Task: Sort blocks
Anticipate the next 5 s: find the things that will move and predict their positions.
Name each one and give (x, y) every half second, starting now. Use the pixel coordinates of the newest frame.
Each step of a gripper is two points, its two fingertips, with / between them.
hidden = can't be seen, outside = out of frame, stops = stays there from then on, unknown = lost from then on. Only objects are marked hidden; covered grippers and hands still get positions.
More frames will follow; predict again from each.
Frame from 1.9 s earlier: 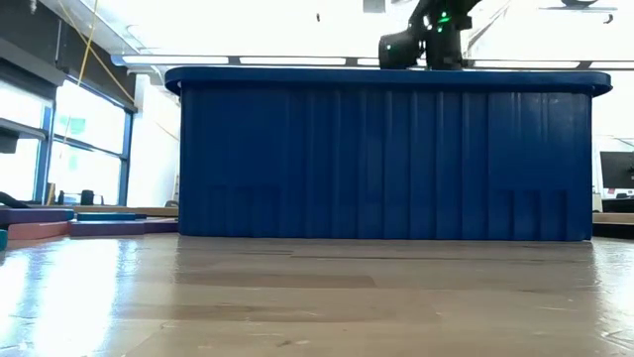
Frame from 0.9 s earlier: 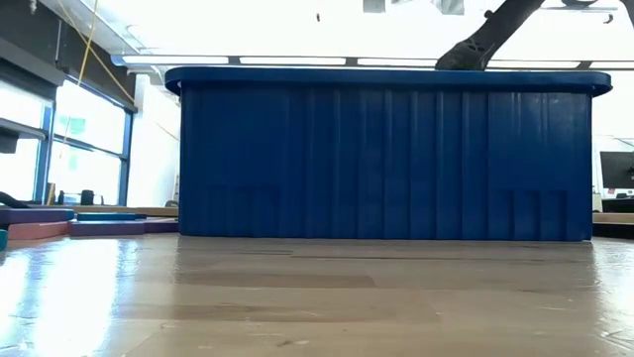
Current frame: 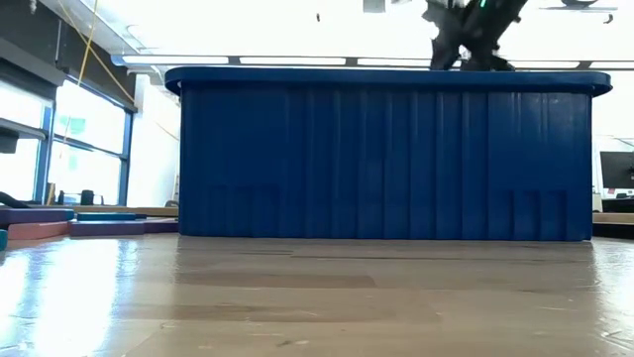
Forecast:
left gripper: outside outside (0, 149)/(14, 152) (0, 240)/(31, 244) (2, 241)/(28, 245) outside outside outside outside outside outside
right gripper: (435, 75)/(464, 81) outside outside outside outside outside outside outside outside outside (427, 87)/(440, 92)

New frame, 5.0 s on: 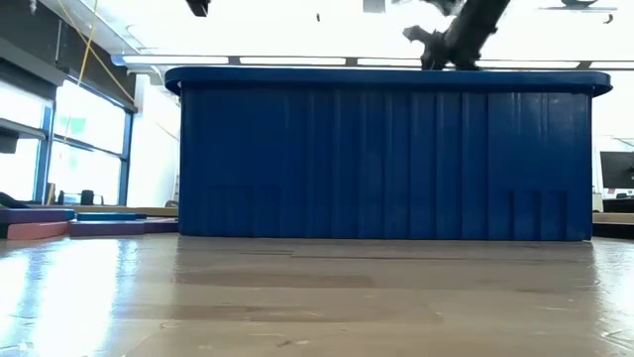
left gripper: outside outside (248, 0)/(252, 0) (248, 0)/(252, 0) (248, 0)/(252, 0) (252, 0)/(256, 4) (166, 74)/(176, 73) (52, 173)/(70, 164) (70, 176)/(86, 176) (62, 181)/(80, 182) (61, 196)/(84, 200)
right gripper: (427, 87)/(440, 92) (434, 167)/(447, 171) (430, 195)/(443, 198) (423, 205)/(443, 209) (425, 147)/(448, 152) outside outside outside outside outside outside

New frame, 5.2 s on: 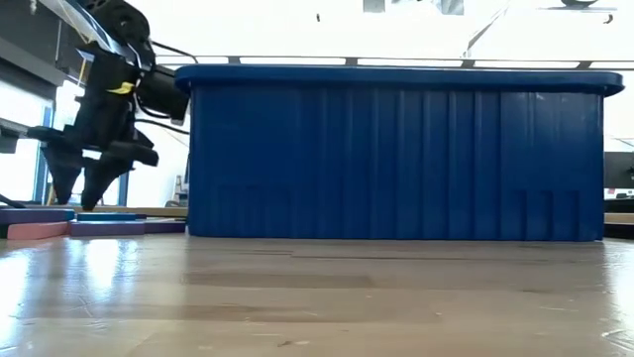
flat blue block: (106, 216) (106, 216) (106, 216) (108, 216) (106, 210) (145, 139) (190, 49) hidden hidden hidden hidden
left gripper: (62, 204)/(87, 210) (64, 199)/(85, 208) (87, 207)/(106, 208) (102, 215)/(115, 220) (102, 204)/(112, 210) (137, 131)/(146, 136) (183, 42)/(190, 45) outside outside outside outside

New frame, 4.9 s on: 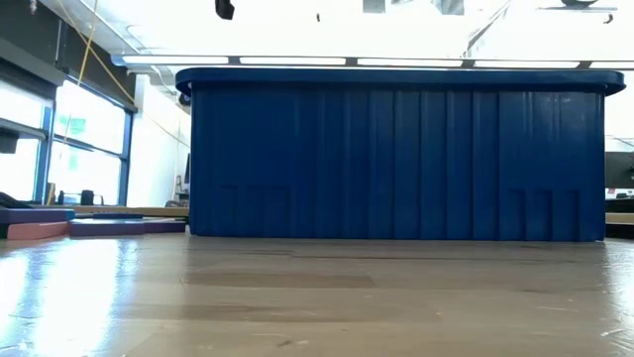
left gripper: outside outside (275, 5)/(265, 26) (271, 11)/(261, 32) (269, 14)/(259, 35) (269, 13)/(259, 35) (180, 62)/(178, 75) (67, 123)/(75, 125) (56, 170)/(81, 170) (56, 200)/(78, 207) (49, 206)/(71, 212)
right gripper: outside outside (430, 88)/(447, 93) (426, 160)/(442, 164) (426, 188)/(446, 192) (434, 149)/(461, 153) (444, 78)/(460, 84) (454, 0)/(456, 7) stops

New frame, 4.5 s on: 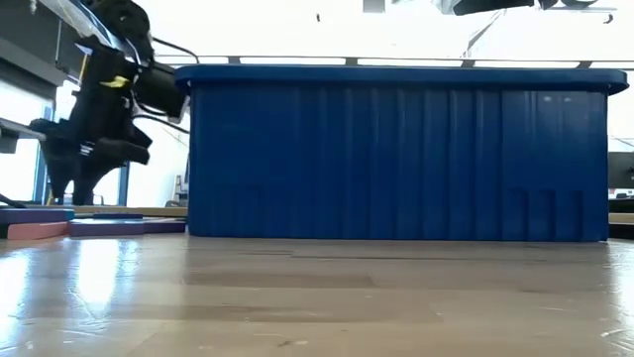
flat blue block: (55, 214) hidden hidden hidden (87, 157) (134, 96) hidden hidden hidden hidden hidden
left gripper: (56, 200)/(78, 207) (49, 206)/(71, 212) (42, 211)/(65, 216) (61, 191)/(80, 197) (86, 164)/(101, 172) (137, 90)/(153, 94) outside outside outside outside outside
right gripper: (449, 0)/(454, 10) (449, 0)/(454, 10) (449, 0)/(454, 10) (446, 0)/(453, 12) (443, 1)/(451, 14) (430, 20)/(439, 40) outside outside outside outside outside

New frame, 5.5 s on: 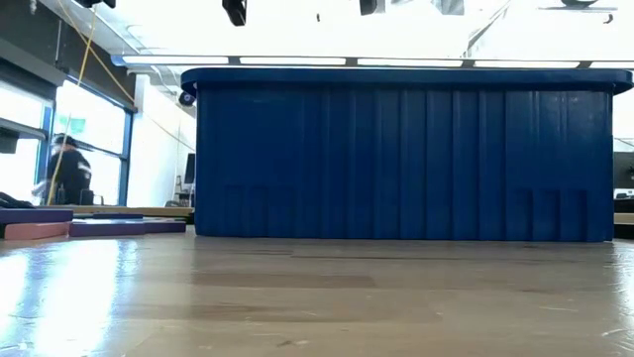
left gripper: outside outside outside (233, 23)/(236, 29) (237, 43)/(236, 62) (244, 29)/(242, 52) (245, 28)/(242, 53) (233, 16)/(231, 47) (155, 66)/(143, 78) (127, 156)/(138, 157) (120, 208)/(136, 211)
right gripper: outside outside outside (433, 63)/(445, 71) (469, 164)/(483, 168) (472, 193)/(494, 197) (466, 169)/(493, 174) (436, 66)/(457, 71) (404, 6)/(415, 24) (397, 4)/(408, 21) (394, 3)/(405, 20)

